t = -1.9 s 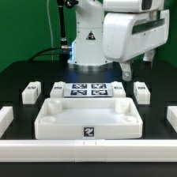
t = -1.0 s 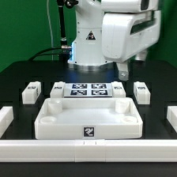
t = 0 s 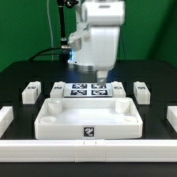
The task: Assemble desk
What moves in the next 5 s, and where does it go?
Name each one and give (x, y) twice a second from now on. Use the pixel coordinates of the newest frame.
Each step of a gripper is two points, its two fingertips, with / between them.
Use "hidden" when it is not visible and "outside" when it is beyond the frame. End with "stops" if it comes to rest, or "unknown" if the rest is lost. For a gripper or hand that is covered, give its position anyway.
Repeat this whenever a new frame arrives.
white square tabletop: (89, 118) (89, 118) (89, 118) (90, 121) (104, 123) (118, 126) (123, 127) stops
gripper: (98, 86)/(96, 77) (92, 108)/(92, 97) (92, 107)/(92, 99) (92, 104)/(92, 103) (92, 104)/(92, 103) (118, 111)/(118, 110) (122, 111)/(121, 110) (122, 116)/(120, 106) (122, 117)/(119, 105) (123, 105)/(126, 95) (125, 95)/(137, 86)

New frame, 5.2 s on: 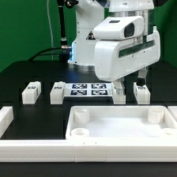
white table leg: (142, 93) (142, 93) (142, 93) (142, 93) (142, 93) (142, 93) (142, 93) (141, 93) (140, 91) (141, 79) (142, 72)
gripper: (123, 94)/(139, 86) (135, 88)/(162, 85) (137, 88)/(164, 84) (136, 88)/(163, 84) (136, 92)/(162, 89) (133, 93)/(159, 90) (132, 93)/(157, 91) (132, 96)/(152, 94) (137, 95)/(148, 94) (140, 90)/(151, 89) (136, 70)/(148, 68)

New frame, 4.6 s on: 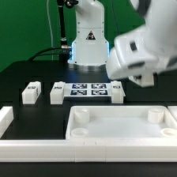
white table leg: (142, 77) (142, 70) (141, 62) (149, 53) (159, 55) (164, 61) (169, 77) (172, 91) (173, 98) (170, 106) (173, 106)
gripper: (141, 82)/(152, 79) (137, 71)/(149, 69) (136, 47)/(151, 45) (145, 39)/(161, 36) (146, 34)/(162, 32) (156, 35)/(173, 34) (163, 52)/outside (166, 66)/outside (166, 71)/outside (163, 81)/outside (163, 81)/outside

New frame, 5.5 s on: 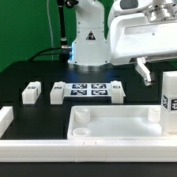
gripper: (155, 82)/outside (155, 83)/outside (156, 84)/outside (152, 89)/outside (162, 88)/outside (164, 87)/outside (169, 86)/outside (166, 86)/outside (163, 88)/outside (160, 88)/outside (168, 87)/outside

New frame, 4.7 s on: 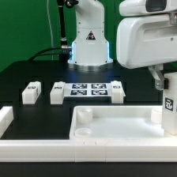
white square tabletop: (126, 127) (126, 127) (126, 127) (126, 127) (126, 127) (126, 127) (126, 127) (126, 126) (126, 126) (126, 126) (126, 122)
gripper: (161, 88)/outside (168, 87)/outside (172, 85)/outside (175, 85)/outside (163, 88)/outside (158, 89)/outside (156, 92)/outside (165, 90)/outside (166, 88)/outside (169, 88)/outside outside

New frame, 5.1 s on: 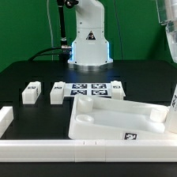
white square tabletop: (126, 121) (126, 126) stops
gripper: outside outside (175, 92)/outside (154, 89)/outside (166, 88)/outside (171, 87)/outside outside (169, 86)/outside (159, 88)/outside (164, 91)/outside (162, 90)/outside

